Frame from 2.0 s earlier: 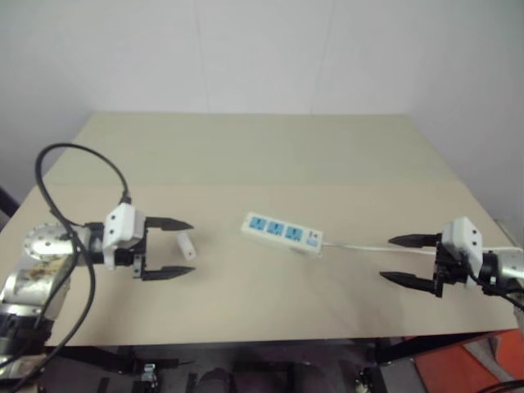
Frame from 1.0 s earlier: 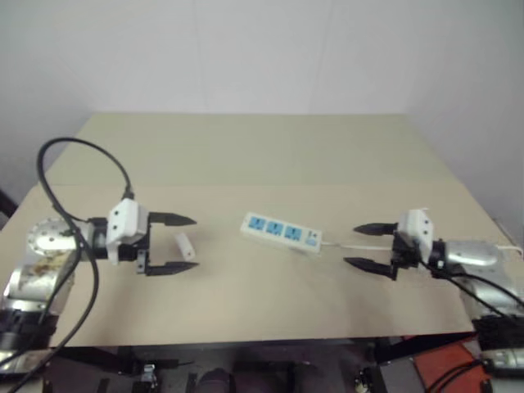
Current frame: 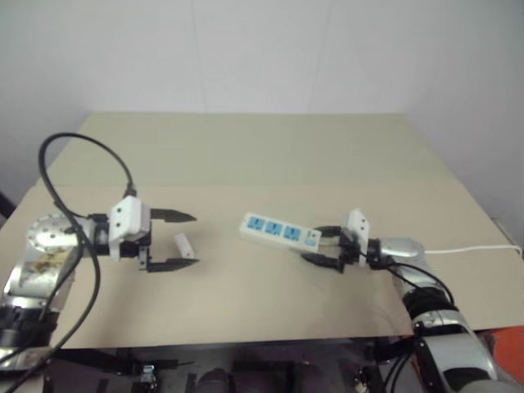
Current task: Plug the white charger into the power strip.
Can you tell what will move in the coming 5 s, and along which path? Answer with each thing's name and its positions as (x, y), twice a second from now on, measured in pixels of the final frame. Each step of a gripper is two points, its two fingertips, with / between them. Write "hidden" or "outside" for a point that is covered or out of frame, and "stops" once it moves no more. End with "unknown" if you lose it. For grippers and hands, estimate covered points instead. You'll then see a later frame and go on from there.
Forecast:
white charger: (186, 246) (186, 246) (186, 246) hidden hidden hidden hidden hidden hidden hidden (247, 204)
white power strip with blue sockets: (280, 233) (281, 231) (282, 240) (284, 244) (285, 244) (287, 244) stops
left gripper: (197, 219)/(200, 260) (200, 219)/(202, 260) (231, 205)/(218, 243) (216, 242)/(186, 267) (213, 240)/(180, 264) (210, 239)/(175, 262) (209, 237)/(171, 260) (213, 239)/(177, 260) (201, 244)/(184, 254) (201, 243)/(185, 252) (262, 199)/(255, 214)
right gripper: (310, 230)/(300, 255) (309, 231)/(298, 252) (312, 236)/(302, 261) (314, 239)/(305, 265) (315, 239)/(306, 266) (315, 240)/(307, 266) stops

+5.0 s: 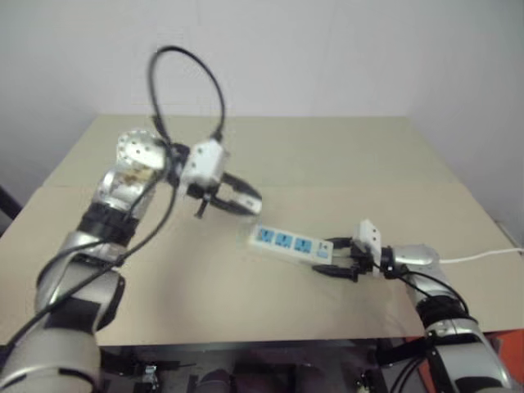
white charger: (247, 204) (247, 213) (264, 239) (274, 246) (276, 247) (277, 249) (278, 251) (278, 253) stops
white power strip with blue sockets: (290, 245) (269, 256) (267, 257) (265, 258) stops
left gripper: (262, 199)/(255, 214) (258, 195)/(258, 207) (276, 224)/(275, 237) (287, 232)/(286, 244) (288, 234)/(287, 246) (289, 236)/(289, 249) (291, 238)/(290, 251) (291, 242)/(290, 255) (291, 245)/(289, 258) (290, 246)/(288, 260) (280, 240)/(278, 273)
right gripper: (319, 241)/(311, 267) (300, 245)/(294, 275) (298, 245)/(292, 276) stops

